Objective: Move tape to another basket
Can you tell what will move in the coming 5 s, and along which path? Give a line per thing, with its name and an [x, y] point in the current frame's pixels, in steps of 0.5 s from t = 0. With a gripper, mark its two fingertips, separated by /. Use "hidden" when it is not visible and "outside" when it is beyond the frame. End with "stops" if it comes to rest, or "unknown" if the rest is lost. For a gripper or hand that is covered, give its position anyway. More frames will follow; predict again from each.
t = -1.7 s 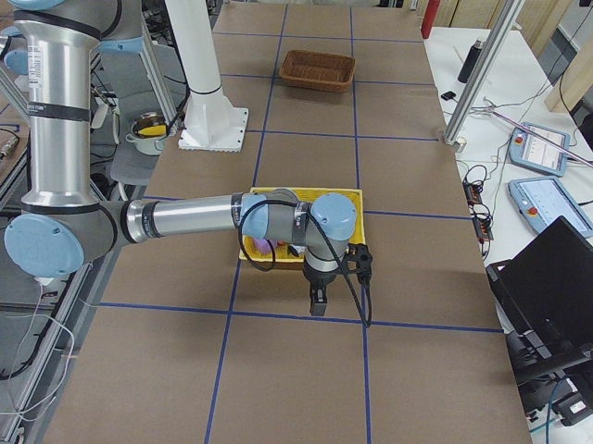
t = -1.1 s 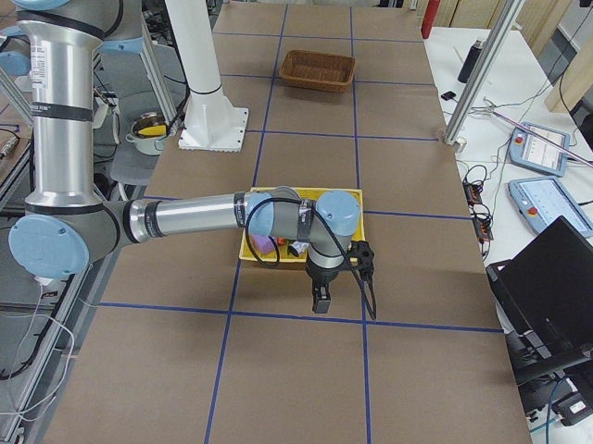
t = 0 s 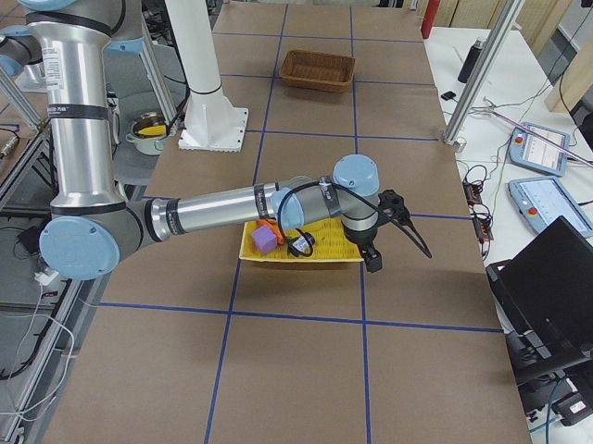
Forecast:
yellow tape roll: hidden [309, 216] [309, 216] [309, 216] [309, 216] [309, 216] [319, 203] [331, 188] [342, 173] [361, 142] [367, 127]
robot's left gripper: outside outside outside outside outside outside outside outside outside outside outside/[369, 1]
robot's right gripper: [354, 237]/[371, 265] [347, 209]/[361, 234] [335, 197]/[345, 219] [322, 197]/[331, 216] [320, 208]/[329, 225] [317, 215]/[325, 229] [314, 218]/[316, 222] [319, 204]/[322, 209] [345, 177]/[348, 182] [365, 146]/[367, 151] [372, 130]/[374, 134]

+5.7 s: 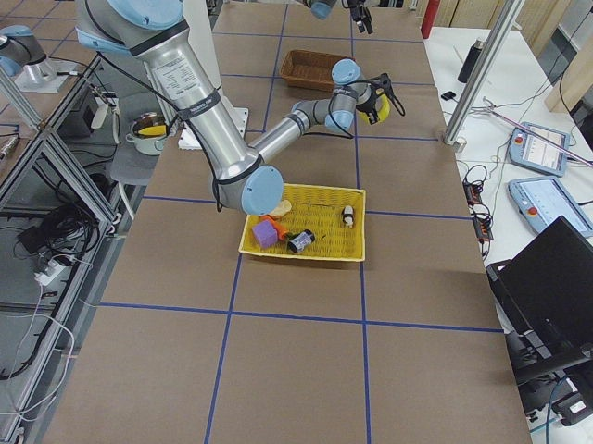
yellow tape roll: [374, 108] [368, 95] [361, 82] [353, 79] [351, 77] [350, 75] [347, 71] [343, 69] [334, 64] [321, 55] [321, 58]
robot's left gripper: [373, 31]/[366, 31] [361, 53]/[351, 50] [360, 62]/[350, 59] [361, 63]/[351, 61] [358, 65]/[351, 61] [354, 69]/[350, 67] [354, 69]/[350, 67] [351, 67]/[348, 64] [340, 62]/[340, 58] [325, 52]/[325, 48] [324, 57]/[324, 54]
robot's right gripper: [376, 116]/[378, 120] [373, 100]/[375, 104] [360, 87]/[362, 92] [352, 85]/[354, 90] [352, 82]/[354, 87] [351, 76]/[355, 86] [345, 80]/[352, 101] [372, 104]/[377, 126] [394, 144]/[401, 166] [386, 202]/[399, 226] [378, 225]/[393, 251]

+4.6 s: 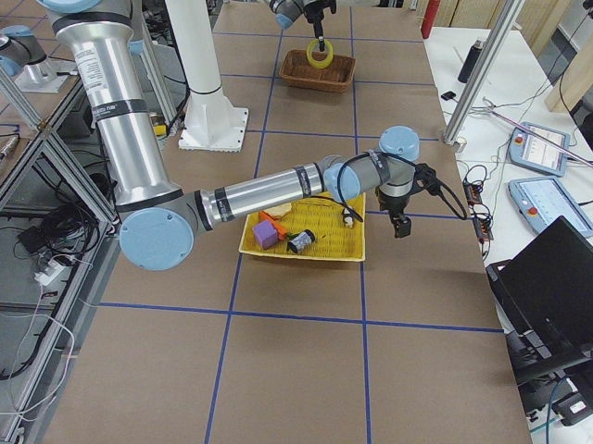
robot's left gripper: [324, 51]/[324, 48] [324, 58]/[324, 54] [329, 53]/[328, 51] [339, 29]/[336, 28] [347, 4]/[343, 6] outside outside outside outside/[339, 1] outside outside
robot's right gripper: [384, 209]/[398, 233] [378, 226]/[393, 251] [377, 226]/[392, 252] [376, 228]/[391, 254] [371, 234]/[385, 260] [370, 235]/[384, 262] [368, 237]/[382, 264] [368, 237]/[382, 264] [367, 239]/[380, 266] [360, 252]/[370, 281] [341, 282]/[345, 315]

